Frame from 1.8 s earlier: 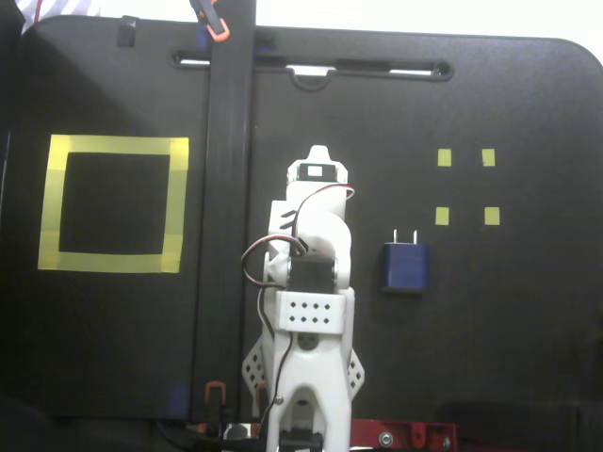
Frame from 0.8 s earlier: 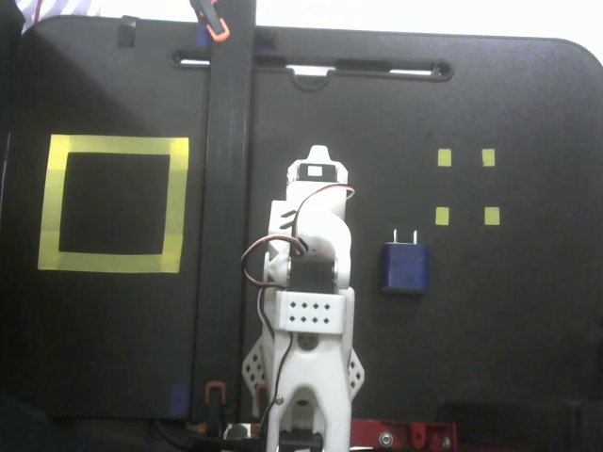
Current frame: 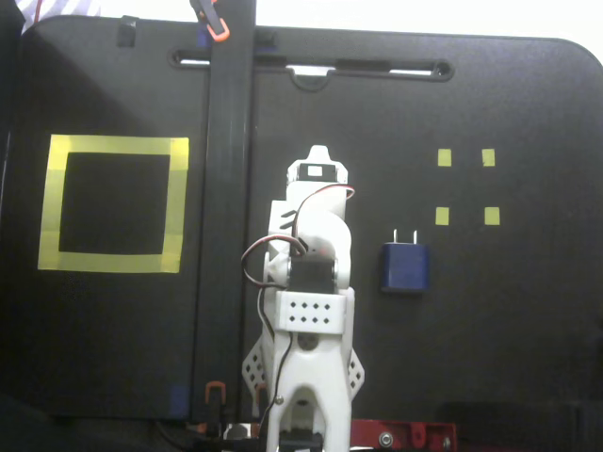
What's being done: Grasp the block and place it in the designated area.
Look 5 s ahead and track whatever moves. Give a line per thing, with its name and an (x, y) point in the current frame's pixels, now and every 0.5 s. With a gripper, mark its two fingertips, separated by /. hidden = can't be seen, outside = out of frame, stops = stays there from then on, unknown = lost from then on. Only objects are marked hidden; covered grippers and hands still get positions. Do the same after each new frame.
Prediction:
gripper: (319, 150)/(319, 150) (319, 150)/(319, 150) (321, 124)/(321, 124) (328, 65)/(328, 65) (371, 76)/(371, 76) (473, 123)/(473, 123) (490, 140)/(490, 140) (483, 161)/(483, 161) (472, 208)/(472, 208) (450, 237)/(450, 237) (433, 247)/(433, 247)

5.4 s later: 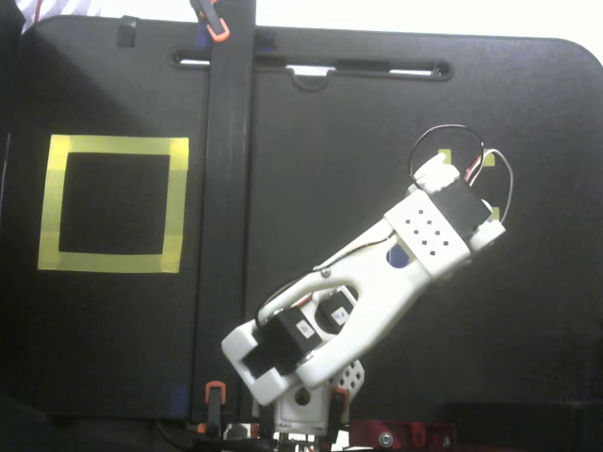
gripper: (432, 257)/(432, 257) (433, 259)/(433, 259) (448, 250)/(448, 250) (431, 256)/(431, 256) (429, 259)/(429, 259) (441, 252)/(368, 255) (452, 253)/(370, 253) (443, 265)/(364, 263) (440, 266)/(363, 260) (438, 269)/(363, 262) (439, 272)/(365, 264)

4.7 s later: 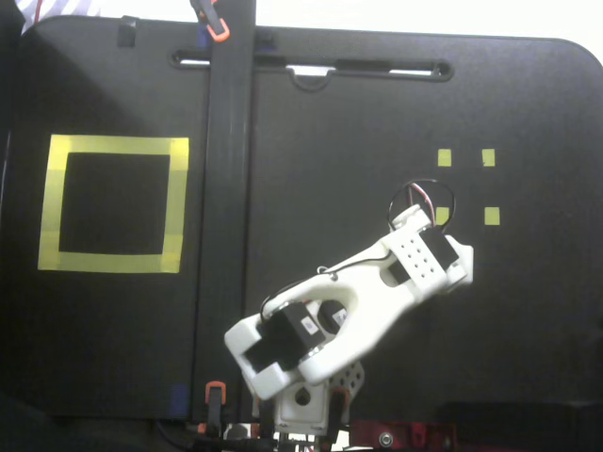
gripper: (438, 272)/(363, 265) (438, 273)/(364, 265) (434, 275)/(376, 269) (421, 284)/(373, 279) (409, 290)/(367, 285) (414, 284)/(372, 279) (423, 269)/(379, 266) (442, 240)/(395, 239) (441, 232)/(393, 229) (389, 188)/(343, 182) (314, 163)/(269, 159)

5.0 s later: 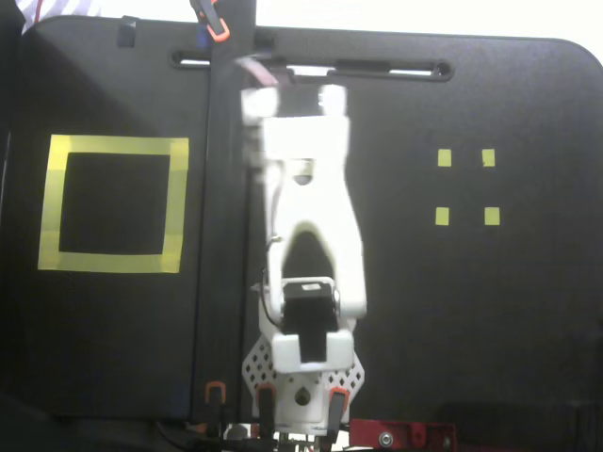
blue plug charger: hidden hidden hidden hidden (138, 196) (128, 193) (126, 193) (125, 198) stops
gripper: (314, 163)/(269, 159) (241, 165)/(197, 161) (185, 182)/(139, 178) (172, 190)/(126, 186) (165, 197)/(121, 195) (156, 199)/(114, 196) (154, 203)/(112, 200) (152, 207)/(105, 205) (155, 204)/(83, 202) (155, 197)/(82, 194) (163, 188)/(83, 185)

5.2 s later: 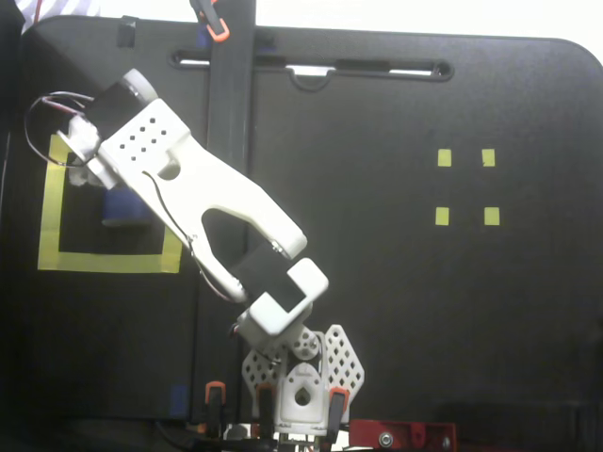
gripper: (167, 180)/(85, 176) (167, 182)/(115, 180) (167, 182)/(166, 182) (166, 186)/(166, 185) (173, 177)/(173, 177) (209, 153)/(209, 152) (320, 130)/(320, 129) (327, 112)/(327, 111) (315, 87)/(315, 87) (310, 100)/(310, 100) (312, 149)/(312, 149)

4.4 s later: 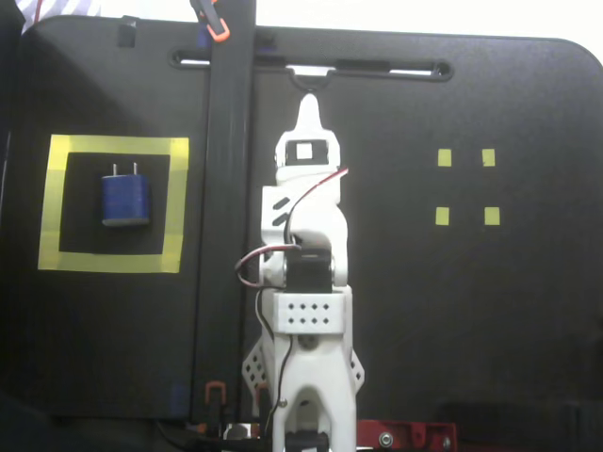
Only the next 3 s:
gripper: (310, 94)/(310, 94) (312, 145)/(312, 144) (312, 149)/(312, 149) stops

